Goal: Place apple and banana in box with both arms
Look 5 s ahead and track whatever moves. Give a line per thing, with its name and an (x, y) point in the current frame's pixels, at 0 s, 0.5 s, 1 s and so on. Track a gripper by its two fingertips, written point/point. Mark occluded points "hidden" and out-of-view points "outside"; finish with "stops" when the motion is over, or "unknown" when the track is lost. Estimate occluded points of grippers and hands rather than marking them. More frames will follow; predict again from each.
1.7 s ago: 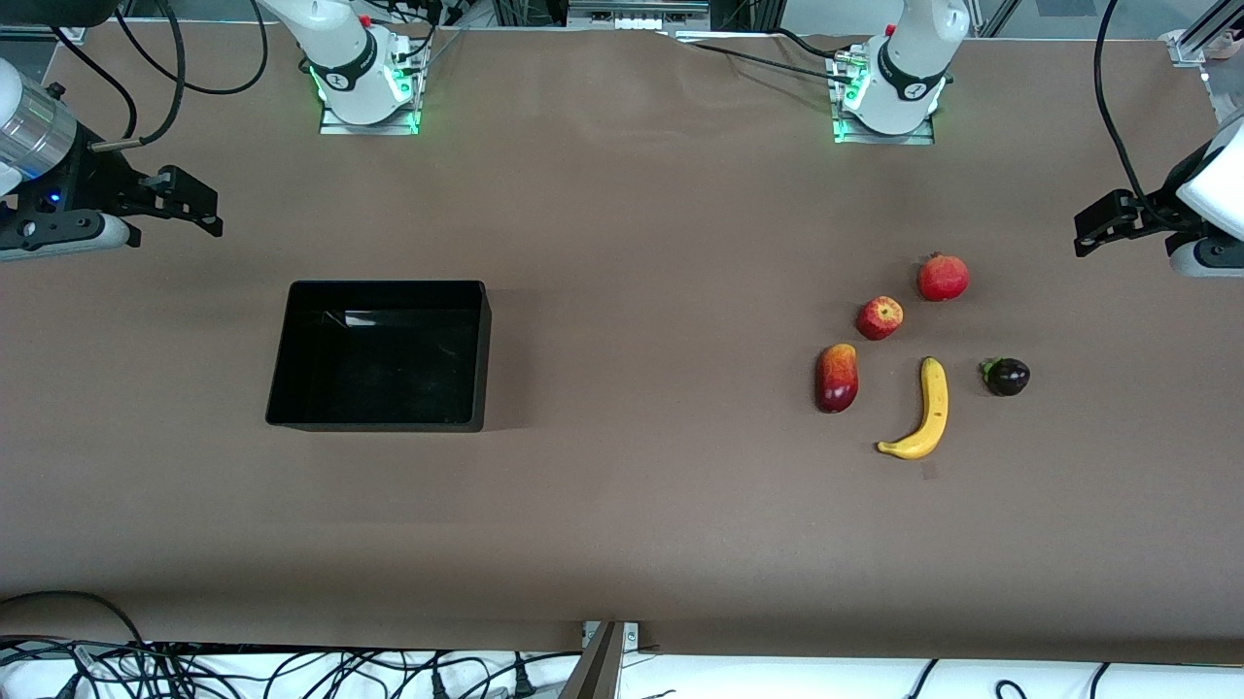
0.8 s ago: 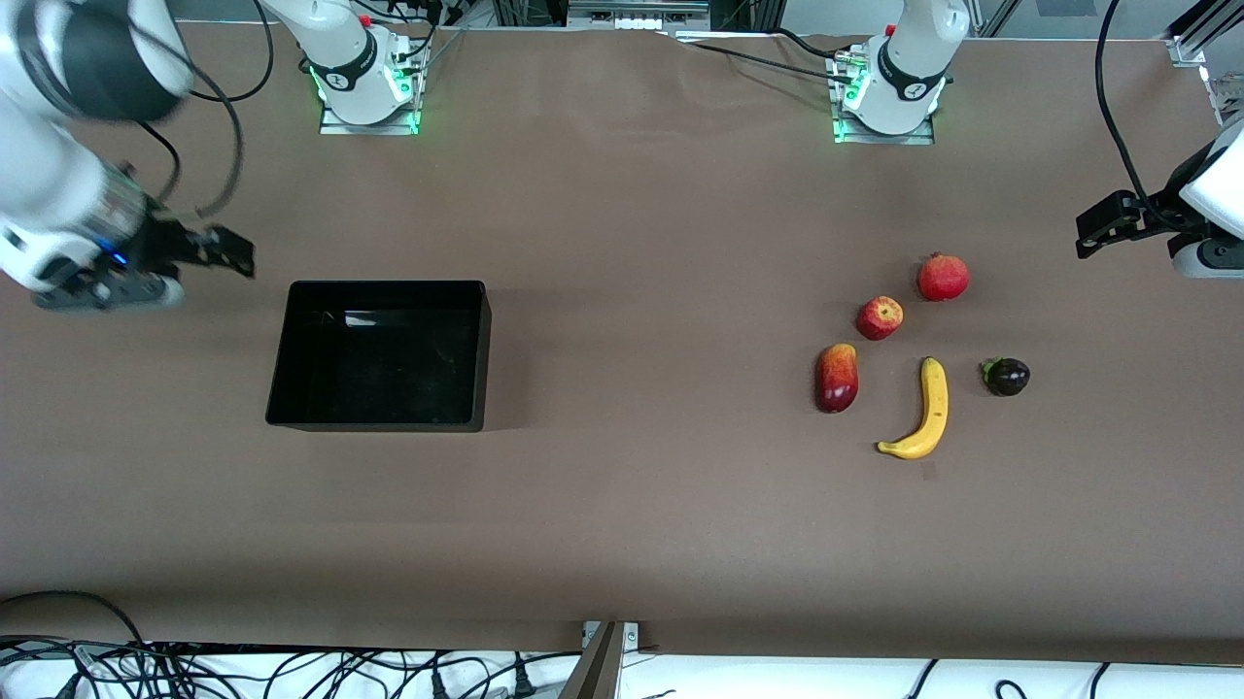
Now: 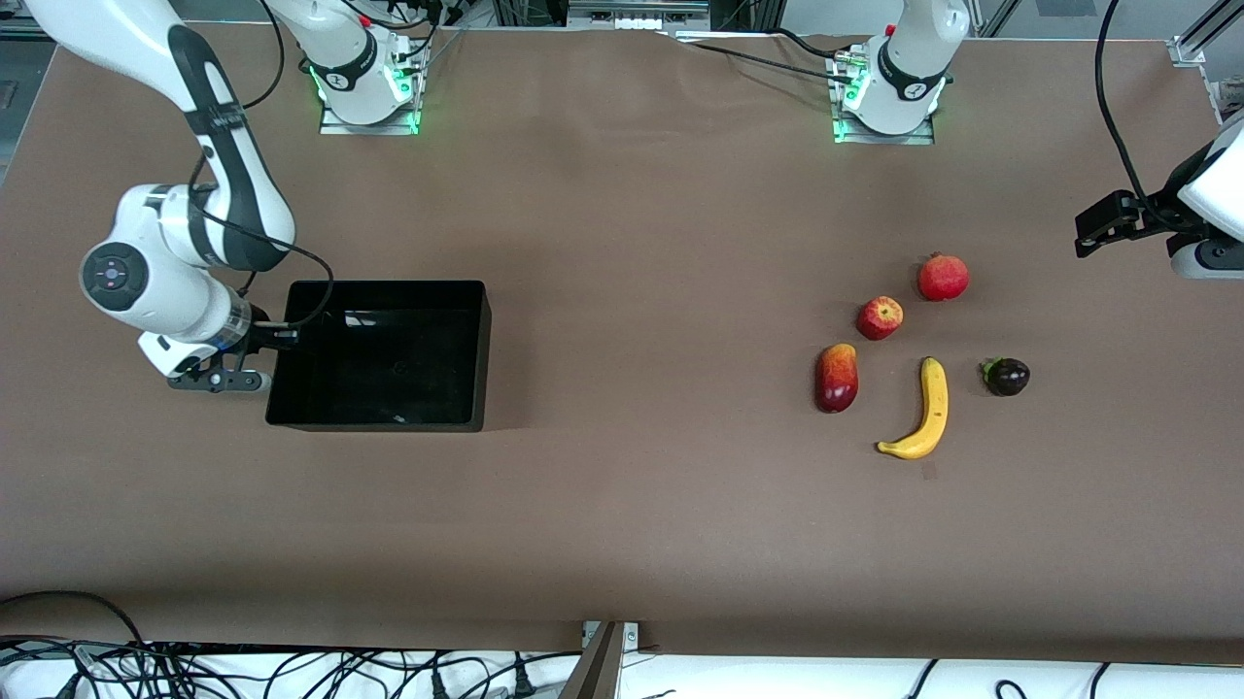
black box: (379, 355) (388, 359) (397, 363) (488, 353) (630, 333) (716, 325) (730, 321) stops
robot's left gripper: (1081, 250)/(1166, 249) (1080, 249)/(1166, 249) (1080, 249)/(1165, 249) (1080, 249)/(1165, 248) (1080, 249)/(1165, 248) (1080, 248)/(1165, 248) (1077, 245)/(1161, 244) (999, 274)/(1068, 277) (933, 310)/(989, 332) (871, 304)/(918, 326) (861, 305)/(905, 325)
robot's right gripper: (256, 347)/(310, 349) (287, 346)/(312, 347) (300, 355)/(302, 355) (360, 358)/(362, 358) (531, 323)/(533, 323) (628, 310)/(630, 310) (630, 313)/(632, 313) (628, 316)/(638, 316) (552, 336)/(606, 337) (343, 304)/(413, 304) (209, 247)/(280, 243)

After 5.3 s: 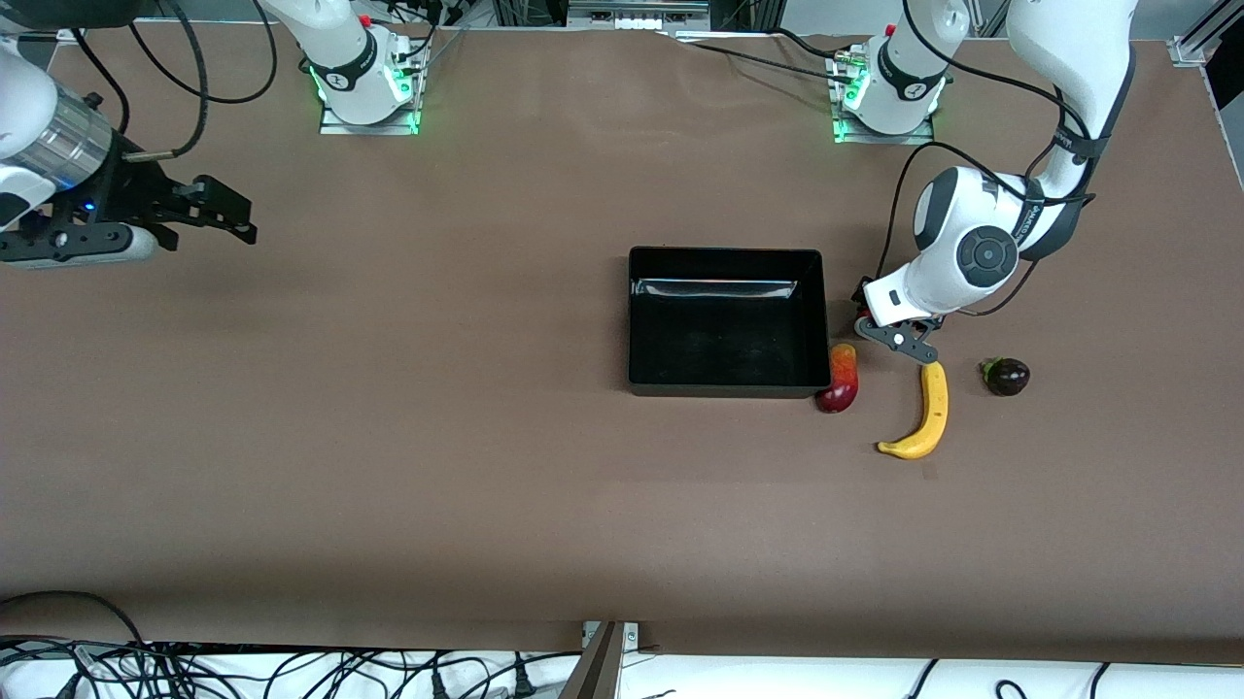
small red apple: (881, 317) (896, 305) hidden hidden hidden (772, 293) stops
yellow banana: (923, 414) (923, 414) (923, 414) (923, 414) (923, 414) (923, 414) (923, 413) (921, 411) (936, 404) (892, 372) (763, 336)
robot's left gripper: (863, 308)/(896, 323) (881, 295)/(919, 312) (771, 277)/(812, 284) (754, 288)/(790, 294) (747, 290)/(798, 296) (855, 330)/(917, 338) (915, 394)/(969, 415) (916, 405)/(949, 422) (933, 405)/(951, 414) (920, 371)/(942, 378) (748, 329)/(769, 331)
robot's right gripper: (179, 243)/(251, 237) (156, 233)/(231, 227) (138, 234)/(214, 230) stops

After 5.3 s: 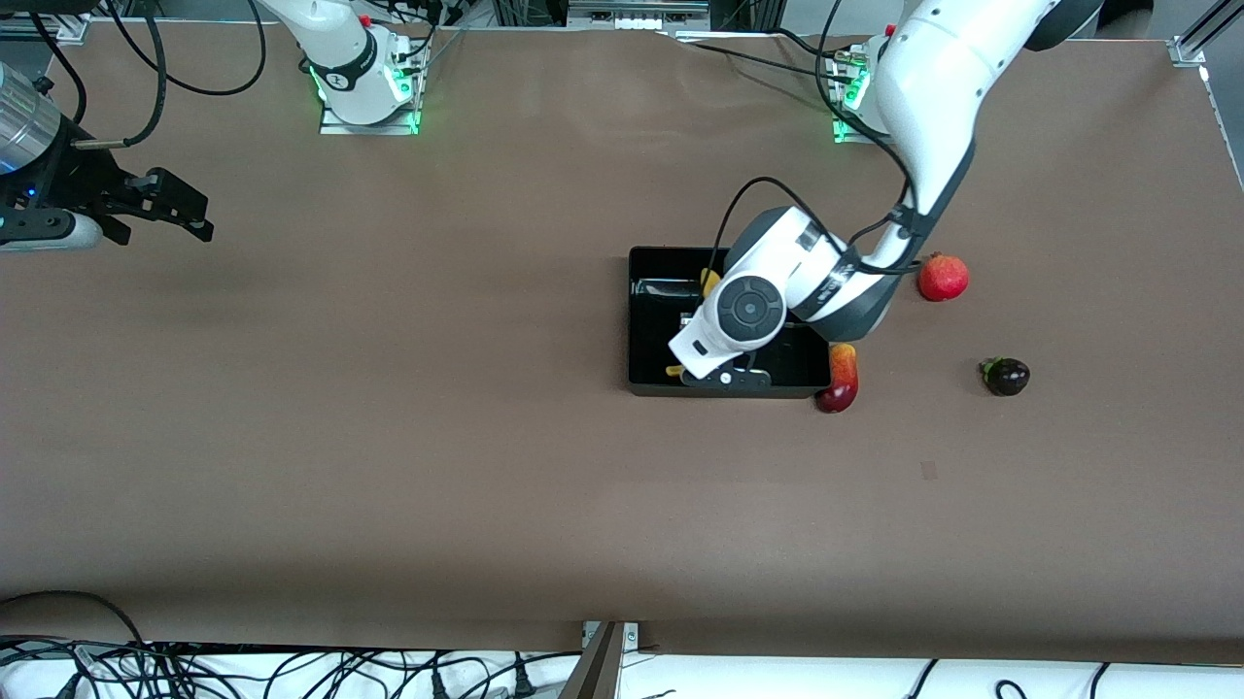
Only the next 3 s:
robot's left gripper: (710, 328)/(729, 329) (705, 329)/(729, 330) (750, 345)/(808, 344) (901, 324)/(973, 330) (1040, 274)/(1123, 273) (1023, 234)/(1104, 233) (1019, 238)/(1099, 236)

